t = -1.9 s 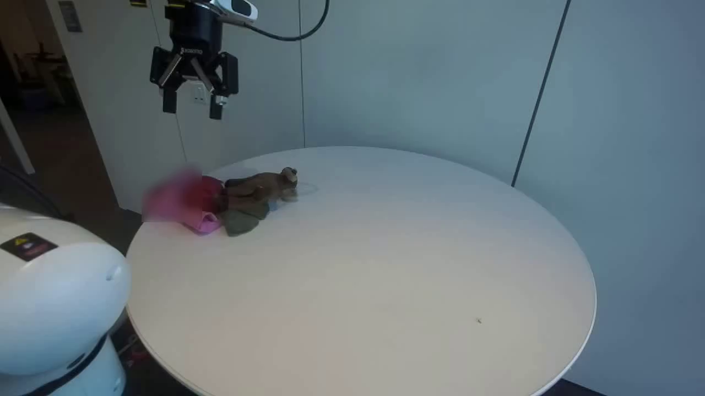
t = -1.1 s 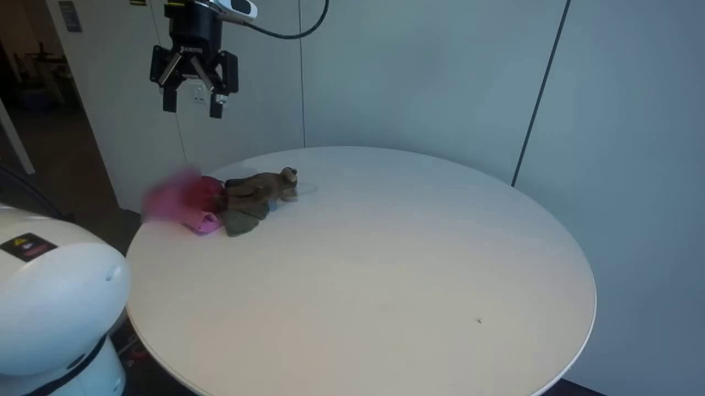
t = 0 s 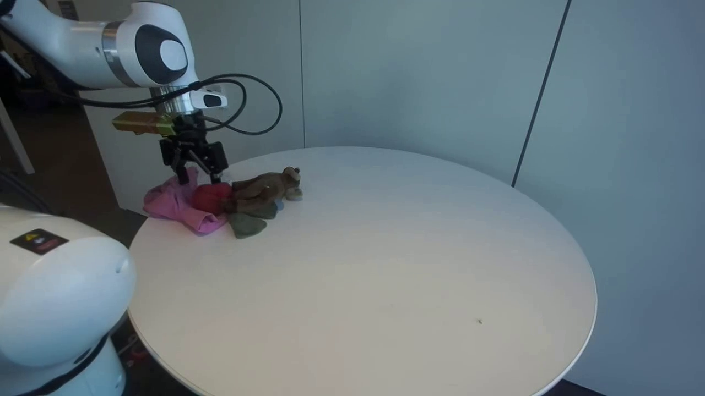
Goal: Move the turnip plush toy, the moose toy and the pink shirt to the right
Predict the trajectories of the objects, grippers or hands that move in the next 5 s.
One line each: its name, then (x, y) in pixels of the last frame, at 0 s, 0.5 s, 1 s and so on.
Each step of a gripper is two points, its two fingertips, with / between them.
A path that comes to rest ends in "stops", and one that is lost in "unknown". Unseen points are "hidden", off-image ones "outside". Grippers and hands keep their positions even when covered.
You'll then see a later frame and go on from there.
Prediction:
red turnip plush with green leaves: (231, 208) (226, 213) (220, 218) (234, 204) (311, 151) (360, 139) (371, 160) (373, 187) (375, 214) (372, 222) (367, 226)
brown moose plush: (263, 190) (261, 192) (258, 194) (270, 191) (320, 172) (343, 172) (340, 177) (331, 182) (323, 187) stops
pink shirt: (182, 204) (175, 210) (167, 217) stops
gripper: (217, 186)/(187, 183) (253, 189)/(226, 196) (218, 214)/(200, 216) (215, 202)/(209, 202) (308, 124)/(303, 127) (359, 122)/(355, 126) (385, 151)/(381, 156) (376, 187)/(374, 190) (374, 200)/(372, 205) (356, 145)/(349, 152) (293, 140)/(284, 137)

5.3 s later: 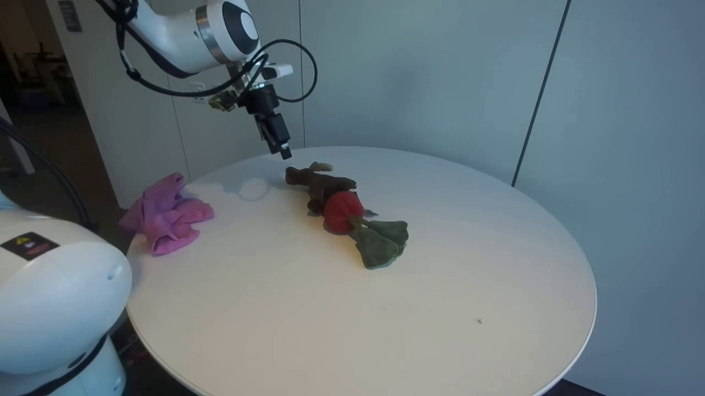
brown moose plush: (322, 188) (322, 188) (322, 188) (325, 188) (331, 187) (346, 174) (384, 158) (431, 158) (436, 190) (440, 222) (442, 232)
gripper: (288, 157)/(277, 153) (298, 168)/(283, 166) (294, 175)/(280, 170) (305, 189)/(290, 183) (312, 185)/(305, 181) (315, 180)/(312, 179) (378, 114)/(375, 115) (409, 140)/(406, 142) (398, 185)/(395, 186) (372, 157)/(367, 154) (316, 108)/(308, 99)

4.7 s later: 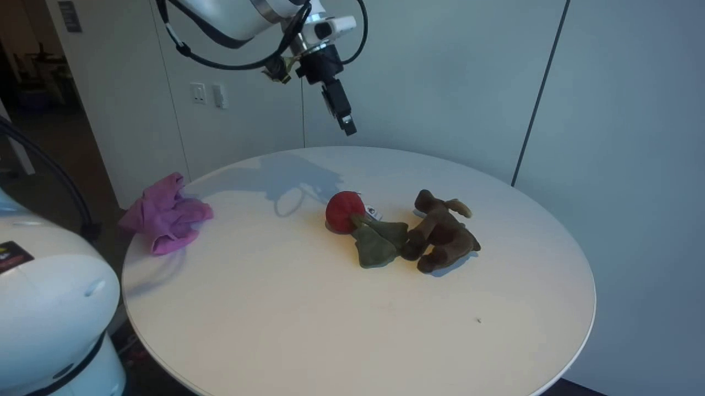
pink shirt: (165, 215) (165, 215) (165, 215) (165, 215) (165, 215) (165, 215) (165, 217) (194, 207) (222, 197) (324, 153) (377, 179)
gripper: (353, 133)/(347, 128) (302, 107)/(293, 96) (255, 124)/(241, 106) (201, 136)/(178, 114) (158, 167)/(124, 148) (154, 198)/(115, 188) (185, 207)/(155, 196) (181, 215)/(165, 210) (229, 185)/(224, 185) (330, 136)/(325, 136) (381, 161)/(378, 161)

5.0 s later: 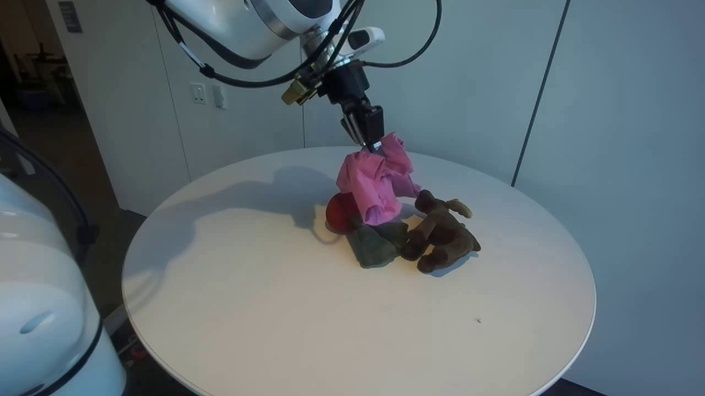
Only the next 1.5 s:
pink shirt: (377, 179) (381, 236) stops
gripper: (381, 161)/(378, 161) (393, 194)/(388, 190) (380, 135)/(371, 124) (318, 88)/(306, 71)

